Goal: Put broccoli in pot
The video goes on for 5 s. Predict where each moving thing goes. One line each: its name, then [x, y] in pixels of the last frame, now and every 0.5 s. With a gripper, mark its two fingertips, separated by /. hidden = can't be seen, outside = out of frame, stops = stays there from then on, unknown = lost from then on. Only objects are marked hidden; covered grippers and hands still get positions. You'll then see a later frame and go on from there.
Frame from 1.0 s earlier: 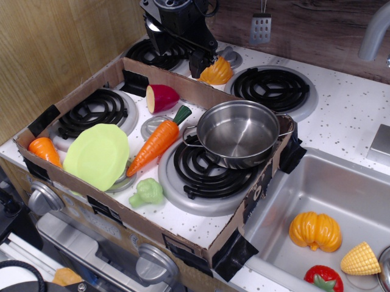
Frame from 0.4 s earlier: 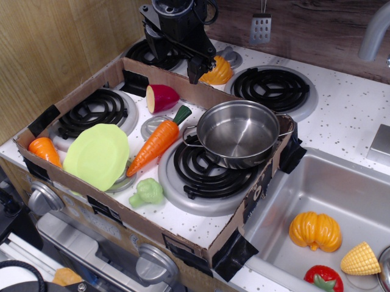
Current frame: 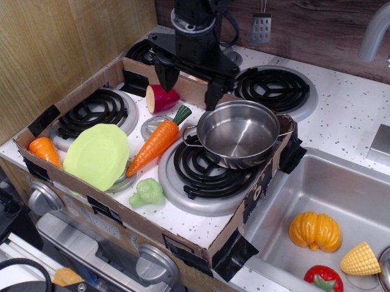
light green toy broccoli: [147, 193] [147, 193] [147, 193] [147, 193] [147, 193] [151, 196] [157, 162] [164, 112] [194, 103] [222, 118] [250, 133]
black robot gripper: [167, 92]/[210, 111] [156, 124]/[204, 141] [127, 164]/[173, 176] [127, 182]/[172, 194] [125, 192]/[168, 204] [138, 195]/[169, 204] [145, 159]/[177, 169] [152, 111]/[184, 119] [183, 102]/[213, 110] [204, 108]/[242, 115] [224, 114]/[271, 120]

